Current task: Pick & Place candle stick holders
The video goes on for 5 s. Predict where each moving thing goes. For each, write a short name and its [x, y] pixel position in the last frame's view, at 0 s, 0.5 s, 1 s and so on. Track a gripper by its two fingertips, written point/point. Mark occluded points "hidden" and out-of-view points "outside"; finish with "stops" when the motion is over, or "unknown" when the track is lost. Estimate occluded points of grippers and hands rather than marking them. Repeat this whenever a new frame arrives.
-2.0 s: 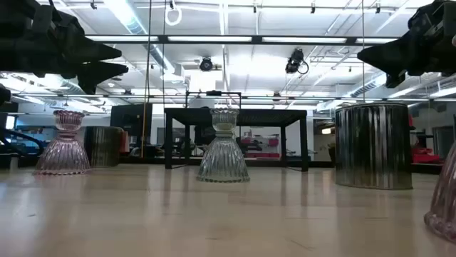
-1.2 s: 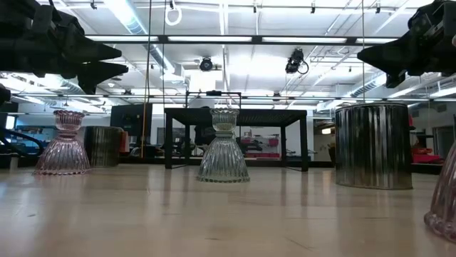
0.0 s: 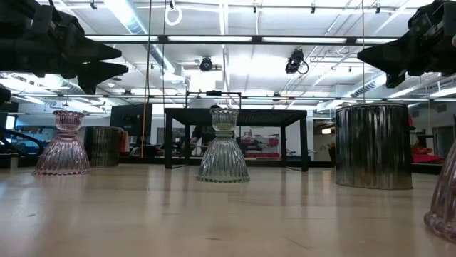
ribbed silver candle holder with red tag: [103, 146] [103, 146] [103, 146] [103, 146] [103, 146] [103, 146] [98, 146] [104, 146] [106, 139] [106, 131] [109, 127]
robot's left gripper: [127, 70]/[120, 56] [127, 67]/[123, 53] [123, 81]/[128, 73] [115, 78]/[125, 77] [101, 112]/[116, 116] [90, 127]/[106, 131] [92, 130]/[101, 131] [97, 131]/[97, 131] [99, 128]/[99, 128] [106, 104]/[106, 104] [110, 103]/[110, 103]
robot's right gripper: [359, 55]/[358, 57] [359, 40]/[358, 43] [358, 48]/[358, 50] [355, 58]/[355, 61] stops

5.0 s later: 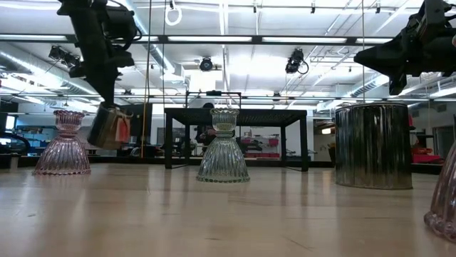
ribbed silver candle holder with red tag: [109, 127] [121, 114] [149, 89] [187, 72] [222, 80] [224, 86] [233, 93] [233, 97] [252, 101] [255, 101] [256, 101]
robot's left gripper: [110, 103]/[110, 103] [115, 100]/[115, 100] [146, 50]/[146, 50] [190, 50]/[190, 50] [220, 59]/[220, 59] [224, 62]/[224, 62] [234, 74]/[234, 74] [234, 79]/[234, 79] [238, 82]/[238, 82] stops

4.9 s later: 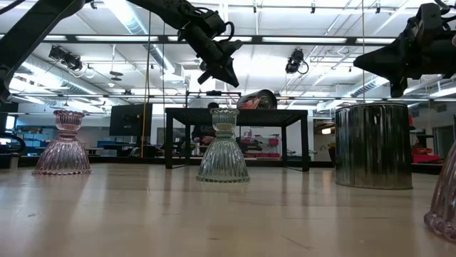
ribbed silver candle holder with red tag: [256, 101] [256, 101] [256, 101] [256, 101] [256, 101] [256, 101] [257, 101] [258, 101] [258, 101] [254, 101] [246, 96]
robot's left gripper: [237, 85]/[238, 84] [237, 86]/[237, 86] [234, 88]/[235, 88] [227, 105]/[228, 105] [231, 113]/[232, 113] [236, 111]/[237, 111] [243, 116]/[243, 116] [247, 114]/[248, 114] [247, 115]/[248, 114] [251, 113]/[251, 113] [245, 115]/[245, 115]
robot's right gripper: [354, 62]/[354, 64] [350, 49]/[350, 54] [309, 59]/[318, 67] [282, 77]/[292, 81] [275, 90]/[286, 93] [272, 95]/[281, 98] [273, 93]/[275, 93] [274, 94]/[274, 94] [274, 95]/[280, 97] [269, 96]/[272, 96] [260, 91]/[260, 91]

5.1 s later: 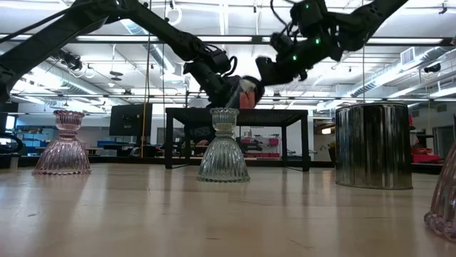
ribbed silver candle holder with red tag: [244, 94] [257, 95] [270, 96] [273, 96] [273, 96] [273, 96] [273, 96] [273, 96] [273, 96] [270, 96] [267, 97]
robot's left gripper: [244, 117]/[244, 116] [241, 115]/[241, 115] [225, 108]/[226, 108] [223, 110]/[224, 109] [218, 86]/[218, 86] [198, 54]/[198, 54] [168, 21]/[168, 20] [126, 49]/[125, 48] [113, 55]/[113, 54] [124, 51]/[123, 50] [125, 51]/[124, 50]
robot's right gripper: [258, 84]/[258, 84] [255, 64]/[255, 64] [254, 70]/[254, 70] [271, 67]/[272, 67] [280, 73]/[284, 74] [291, 85]/[295, 86] [294, 89]/[298, 90] [290, 89]/[293, 90] [283, 89]/[287, 90] [282, 91]/[286, 92] [278, 84]/[282, 85]

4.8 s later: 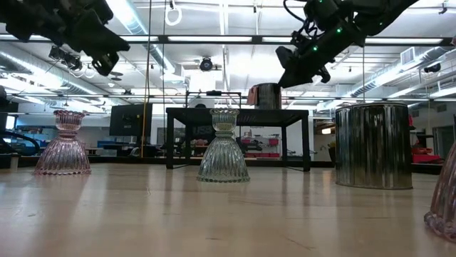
ribbed silver candle holder with red tag: [373, 146] [373, 146] [373, 146] [373, 146] [373, 146] [373, 146] [370, 146] [368, 146] [360, 141] [335, 109] [298, 54]
robot's left gripper: [127, 47]/[127, 46] [125, 39]/[124, 37] [125, 41]/[124, 40] [122, 38]/[121, 37] stops
robot's right gripper: [278, 85]/[282, 86] [277, 82]/[281, 84] [318, 72]/[319, 74] [363, 66]/[363, 70] [375, 58]/[375, 66] [367, 81]/[369, 98] [366, 114]/[367, 123] [361, 122]/[362, 130] [357, 127]/[357, 127] [336, 95]/[336, 95] [307, 38]/[307, 38]

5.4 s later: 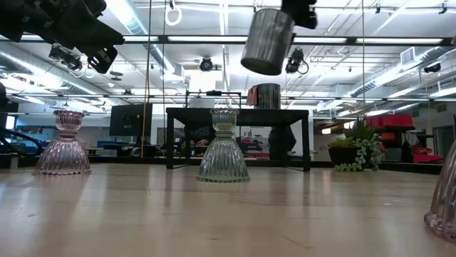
ribbed silver candle holder with red tag: [268, 42] [246, 54] [237, 72] [234, 81] [235, 86] [237, 91] [240, 94] stops
robot's right gripper: [278, 36]/[278, 36] [256, 43]/[256, 43] [245, 64]/[245, 64] [243, 67]/[243, 67] [246, 76]/[246, 76] [250, 83]/[250, 83] [249, 84]/[249, 84] [249, 84]/[251, 85] [245, 81]/[247, 81] [246, 22]/[247, 24] outside

